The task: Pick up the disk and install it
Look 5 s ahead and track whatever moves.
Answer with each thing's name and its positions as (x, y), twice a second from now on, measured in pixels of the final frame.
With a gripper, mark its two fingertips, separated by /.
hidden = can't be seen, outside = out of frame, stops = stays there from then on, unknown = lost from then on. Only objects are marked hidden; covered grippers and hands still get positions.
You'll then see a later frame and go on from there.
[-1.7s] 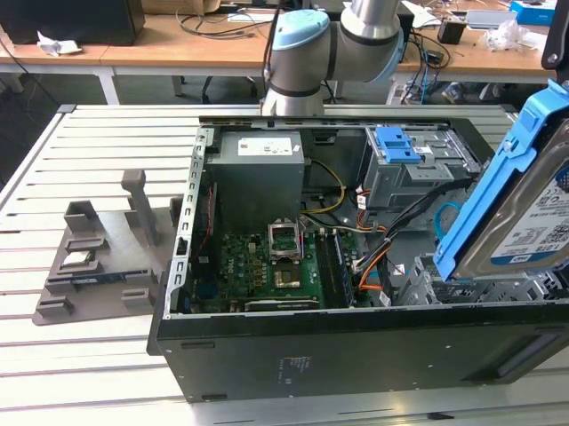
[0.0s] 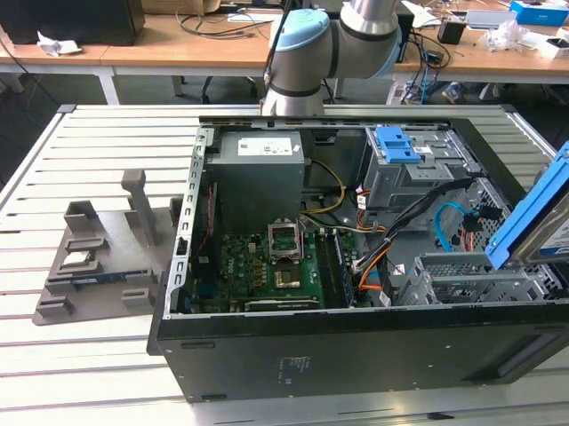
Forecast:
hard drive in blue caddy: (565, 209) (564, 210) (562, 211) (560, 211) (557, 211) (553, 211) (544, 208) (528, 203) (519, 202) (514, 201) (513, 201)
gripper: outside outside outside outside outside outside (561, 179)/outside (538, 175)/(556, 198) (520, 174)/(537, 195) stops

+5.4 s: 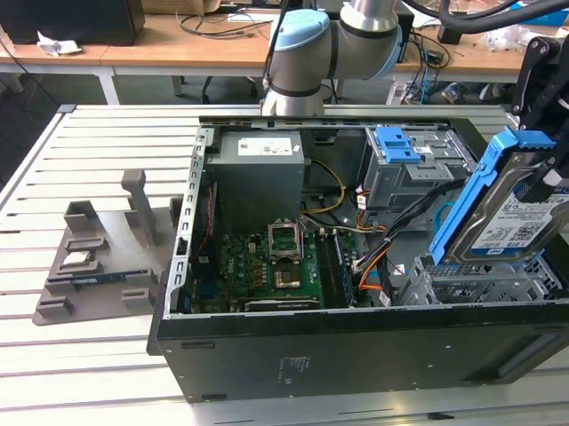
hard drive in blue caddy: (513, 201) (507, 206) (501, 212) (496, 218) (492, 223) (490, 227) (486, 233) (484, 236) (483, 237) (458, 282) (458, 282)
gripper: (520, 174)/(536, 196) (511, 179)/(526, 200) (509, 185)/(523, 206) (502, 194)/(516, 216) (499, 199)/(512, 220) (495, 204)/(509, 225) (491, 210)/(504, 231) (488, 214)/(500, 236) stops

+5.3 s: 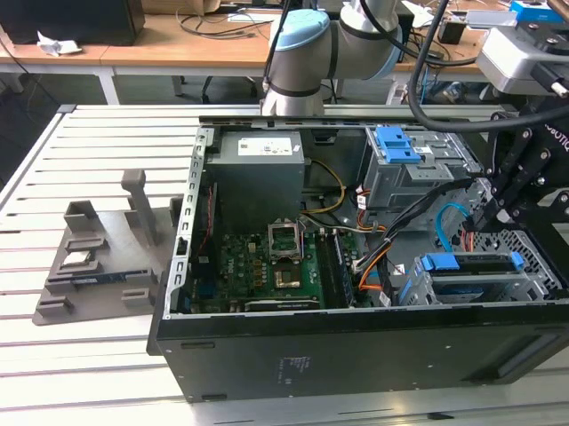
gripper: (493, 224)/(494, 227) (493, 225)/(493, 226) (500, 221)/(501, 221) (499, 209)/(500, 210) (500, 199)/(500, 199) (499, 198)/(499, 199) (496, 195)/(502, 203) (495, 195)/(503, 208) (492, 200)/(501, 212) (492, 205)/(500, 217) (491, 205)/(499, 217)

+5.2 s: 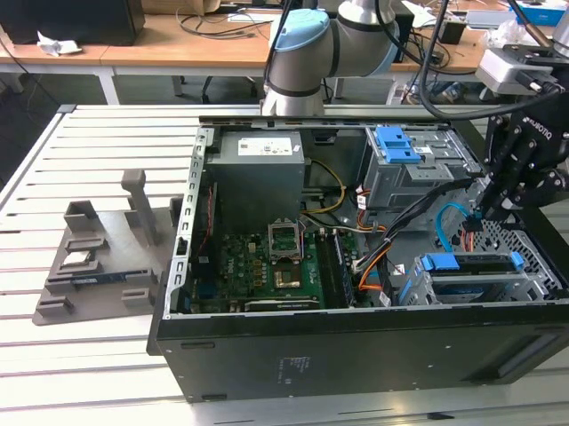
black power connector: (490, 213) (489, 214) (488, 216) (489, 222) (493, 233) (493, 239) (493, 244) (493, 248) (493, 252) stops
gripper: (491, 205)/(499, 217) (493, 209)/(496, 213) (493, 209)/(496, 213) (494, 216)/(497, 219) (499, 225)/(502, 229) (503, 242)/(506, 246) (502, 243)/(505, 248) (500, 245)/(503, 249) (499, 246)/(502, 251) (496, 249)/(499, 253) (495, 249)/(498, 254)

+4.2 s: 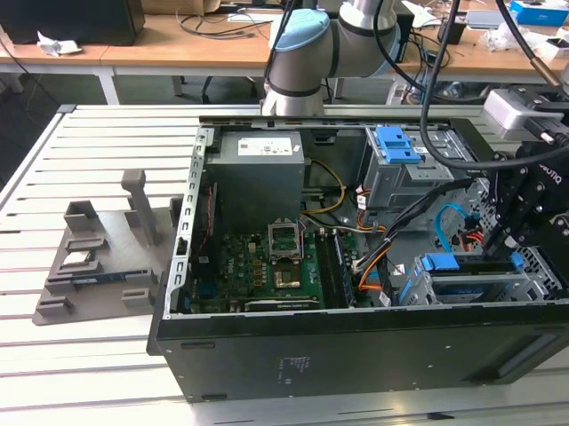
gripper: (498, 247)/(501, 251) (495, 249)/(498, 254) (495, 249)/(498, 254) (494, 246)/(501, 256) (509, 232)/(510, 232) (518, 220)/(518, 221) (518, 220)/(518, 221) (513, 214)/(523, 227) (494, 207)/(507, 224) (469, 215)/(482, 232) (469, 216)/(481, 232)

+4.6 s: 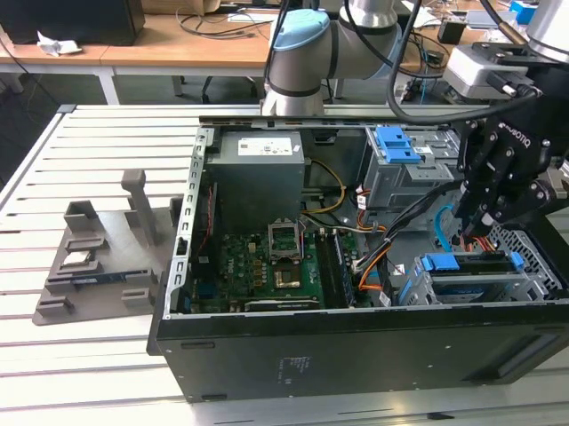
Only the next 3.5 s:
blue SATA data cable: (452, 222) (453, 225) (454, 228) (455, 231) stops
gripper: (469, 216)/(481, 232) (470, 218)/(479, 230) (473, 222)/(476, 226) (478, 232)/(481, 236) (480, 239)/(483, 243) (479, 244)/(482, 248) stops

